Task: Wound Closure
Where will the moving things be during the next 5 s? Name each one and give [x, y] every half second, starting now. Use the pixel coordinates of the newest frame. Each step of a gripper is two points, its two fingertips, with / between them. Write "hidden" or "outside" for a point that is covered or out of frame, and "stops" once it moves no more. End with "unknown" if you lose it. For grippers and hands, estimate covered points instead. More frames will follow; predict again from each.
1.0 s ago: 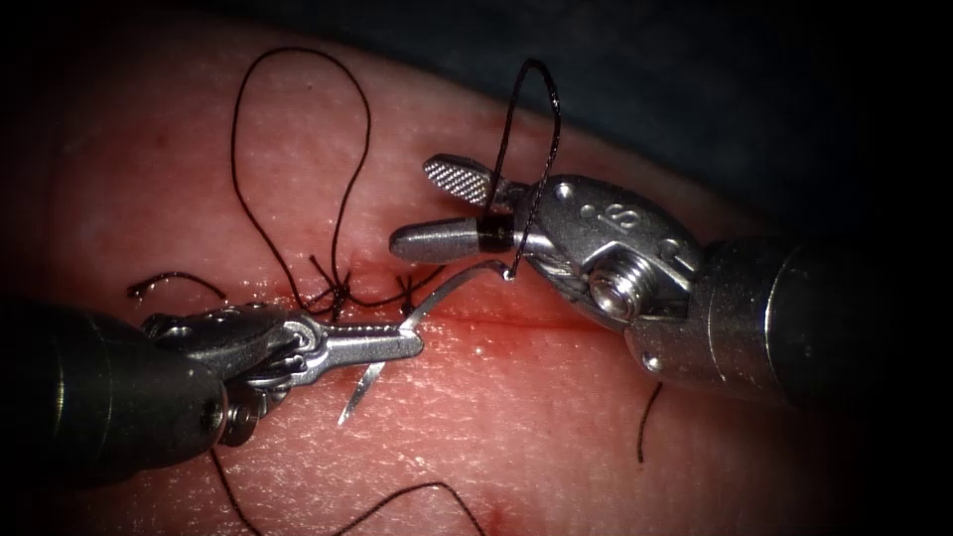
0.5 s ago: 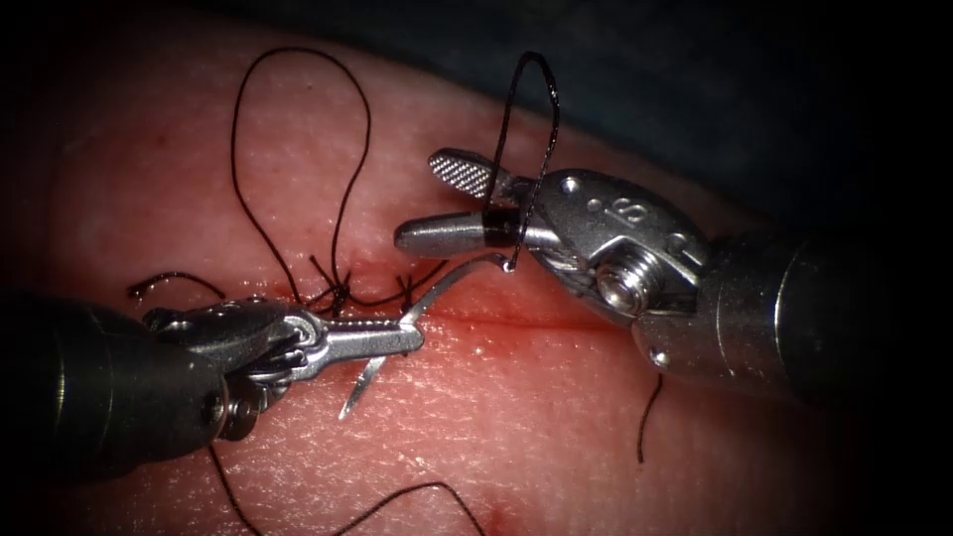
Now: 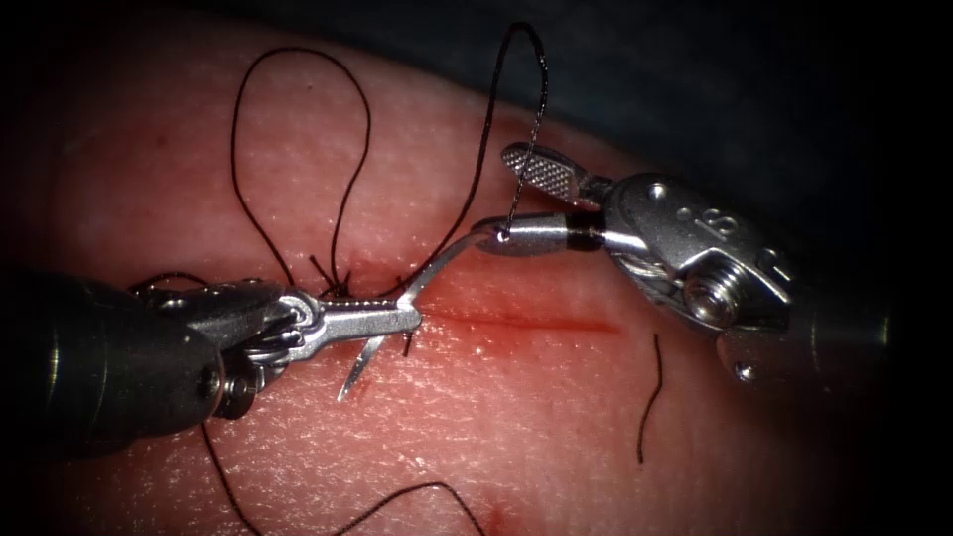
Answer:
curved suture needle: [411, 299] [410, 268] [409, 257] [413, 256] [414, 258] [415, 258] [415, 259] [420, 270] [430, 284] [551, 286] [630, 271]
long black suture thread: [378, 161] [363, 149] [359, 146] [359, 146] [359, 146] [358, 147] [357, 147] [357, 148] [360, 150] [402, 155] [426, 143]
left gripper: [417, 313]/[421, 320] [414, 280]/[418, 286] [417, 270]/[422, 275] [421, 270]/[425, 276] [421, 275]/[426, 279] [421, 277]/[426, 282] [421, 278]/[426, 284] [422, 268]/[443, 279] [417, 249]/[469, 283] [404, 240]/[463, 350] [383, 292]/[407, 450]
right gripper: [503, 153]/[472, 235] [573, 158]/[542, 243] [558, 169]/[526, 261] [507, 150]/[469, 241] [463, 144]/[419, 235] [446, 146]/[403, 235] [430, 149]/[387, 235] [425, 166]/[398, 219] [426, 186]/[412, 213] [539, 194]/[529, 219] [619, 176]/[612, 199]

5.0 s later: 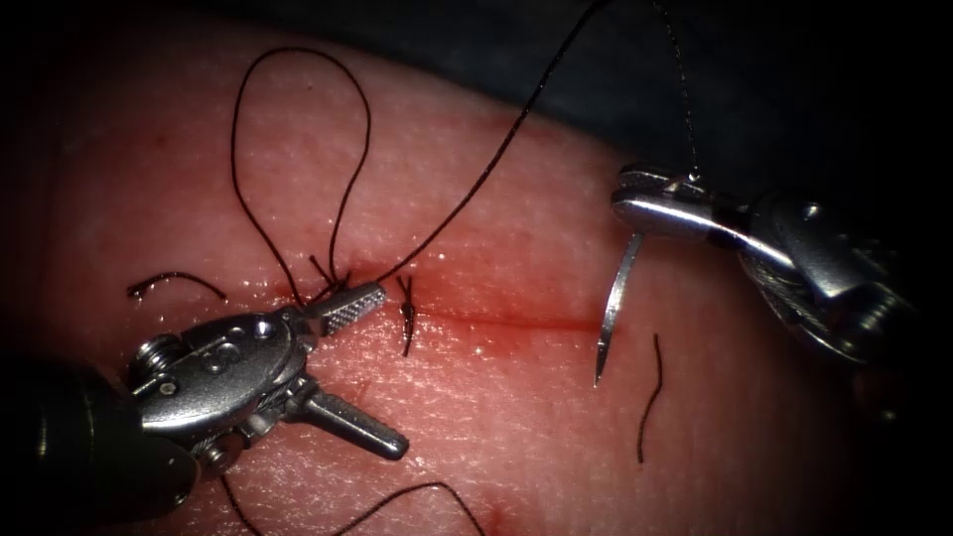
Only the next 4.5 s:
curved suture needle: [630, 271] [679, 266] [698, 264] [693, 264] [687, 265] [678, 264] [665, 261] [633, 253] [523, 223] [516, 230]
long black suture thread: [426, 143] [426, 140] [432, 140] [433, 150] [434, 160] [425, 168] [409, 174] [390, 181] [360, 191] [359, 196]
left gripper: [383, 292]/[407, 450] [421, 307]/[445, 415] [445, 252]/[459, 350] [456, 282]/[465, 346] [468, 312]/[471, 342] [471, 330]/[472, 345] [469, 338]/[470, 352] [467, 347]/[467, 359] [462, 353]/[462, 365] [461, 353]/[461, 365]
right gripper: [619, 176]/[612, 199] [669, 170]/[663, 192] [691, 164]/[685, 194] [687, 170]/[678, 202] [683, 176]/[671, 210] [671, 179]/[657, 215] [652, 179]/[639, 218] [615, 174]/[602, 214] [503, 150]/[494, 183] [497, 160]/[488, 192]

